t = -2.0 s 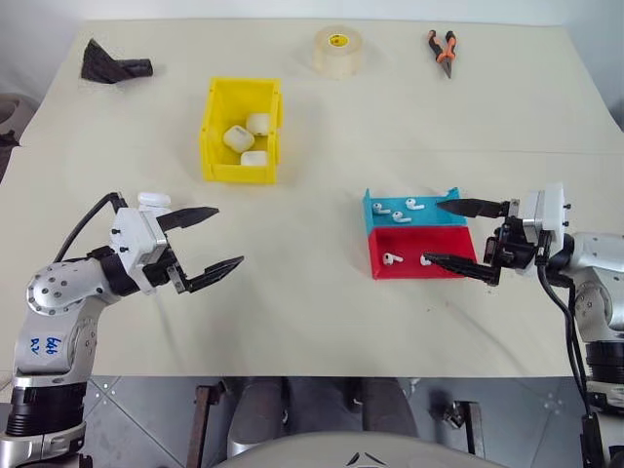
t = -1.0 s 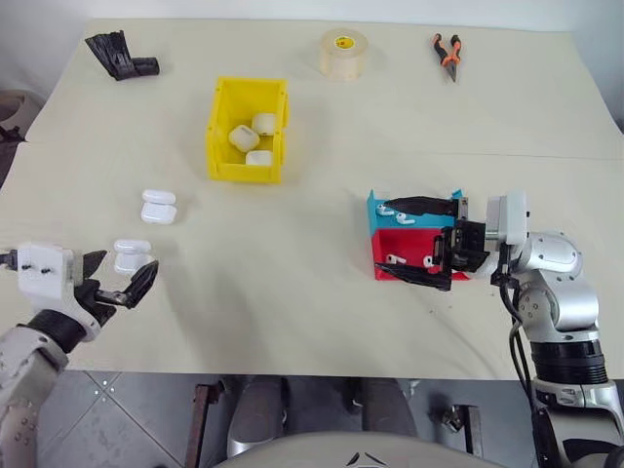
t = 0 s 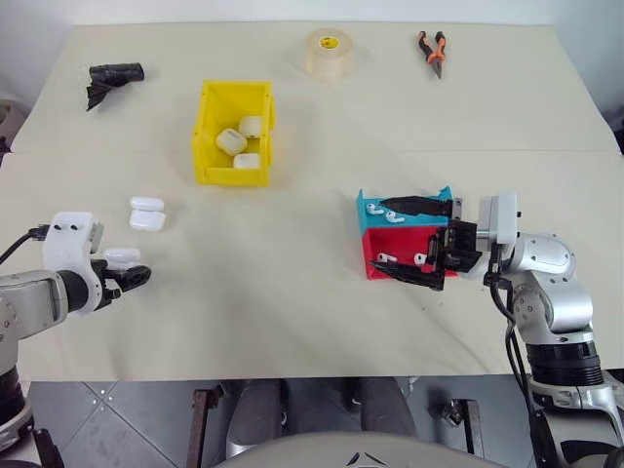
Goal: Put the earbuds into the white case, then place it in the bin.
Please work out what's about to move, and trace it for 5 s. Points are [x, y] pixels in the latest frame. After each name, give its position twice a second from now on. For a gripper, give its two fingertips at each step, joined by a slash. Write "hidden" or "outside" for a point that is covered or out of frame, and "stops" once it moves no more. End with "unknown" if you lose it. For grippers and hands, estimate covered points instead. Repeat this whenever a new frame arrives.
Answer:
white earbud case: [121, 263] [181, 222] [316, 224] [365, 248] [371, 264] [372, 258] [374, 258] [373, 259] [370, 259] [362, 255] [364, 251]
white earbud: hidden hidden [459, 267] [457, 267] [459, 267] [459, 267] [459, 267] [459, 267] [459, 264] [454, 241] [421, 205]
left gripper: [139, 266]/[151, 272] [178, 218]/[207, 238] [308, 208]/[335, 249] [360, 225]/[380, 278] [369, 238]/[384, 296] [371, 233]/[387, 290] [371, 233]/[388, 290] [370, 234]/[386, 290] [367, 233]/[383, 290] [359, 231]/[375, 285] [361, 228]/[376, 282]
right gripper: [379, 202]/[370, 262] [389, 199]/[378, 260] [474, 231]/[454, 284] [484, 246]/[468, 296] [448, 244]/[445, 292] [455, 251]/[459, 275] [452, 253]/[456, 279] [452, 256]/[456, 275] [452, 254]/[455, 269] [448, 232]/[446, 247] [421, 193]/[412, 209]

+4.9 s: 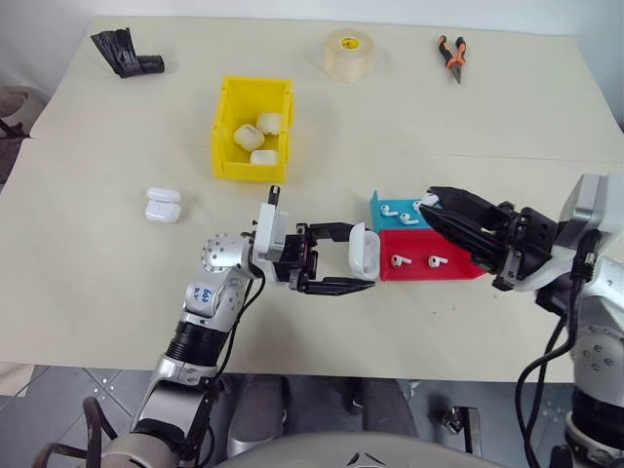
white earbud case: [364, 253] [368, 244] [364, 242] [356, 244] [352, 243] [349, 241] [345, 240] [345, 239] [345, 239] [345, 239] [352, 231]
white earbud: [429, 201] [388, 220] [372, 226] [361, 230] [355, 230] [351, 228] [347, 227] [347, 227] [347, 226] [347, 226] [355, 219]
white earbud: [420, 207] [420, 207] [420, 207] [420, 207] [418, 206] [414, 205] [409, 204] [408, 203] [407, 202] [406, 202] [405, 189]
left gripper: [361, 229]/[375, 284] [364, 223]/[379, 276] [360, 223]/[375, 274] [353, 224]/[367, 275] [348, 224]/[364, 272] [344, 224]/[363, 269] [340, 223]/[361, 266] [340, 223]/[361, 266] [340, 222]/[361, 265] [340, 221]/[362, 265] [348, 214]/[368, 259]
right gripper: [429, 189]/[419, 206] [391, 207]/[381, 224] [402, 208]/[389, 236] [434, 201]/[416, 251] [433, 194]/[419, 242] [423, 188]/[416, 227] [413, 185]/[412, 213] [409, 189]/[408, 211] [404, 193]/[403, 209] [400, 196]/[400, 208] [401, 182]/[399, 193]

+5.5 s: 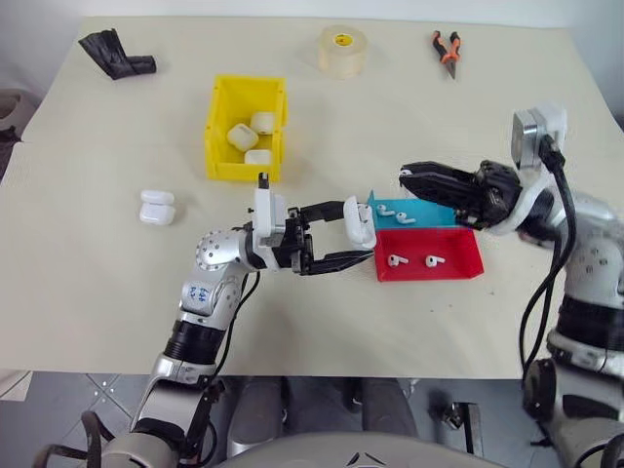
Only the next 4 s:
white earbud case: [360, 223] [364, 216] [368, 212] [370, 211] [358, 207] [355, 231] [353, 249] [319, 193] [248, 111]
white earbud: [364, 212] [369, 204] [372, 199] [375, 199] [364, 197] hidden hidden hidden hidden
white earbud: [405, 176] [386, 198] [375, 211] [379, 216] [368, 215] hidden hidden hidden hidden
left gripper: [355, 207]/[374, 253] [359, 202]/[379, 246] [363, 198]/[383, 241] [365, 198]/[384, 240] [353, 194]/[376, 235] [354, 215]/[365, 256] [355, 230]/[357, 270] [313, 178]/[332, 212] [233, 104]/[270, 119]
right gripper: [402, 168]/[399, 178] [384, 186]/[381, 198] [374, 199]/[371, 212] [386, 209]/[383, 220] [402, 196]/[394, 231] [363, 222]/[359, 239] [351, 236]/[350, 241] [404, 208]/[395, 228] [430, 179]/[403, 227]

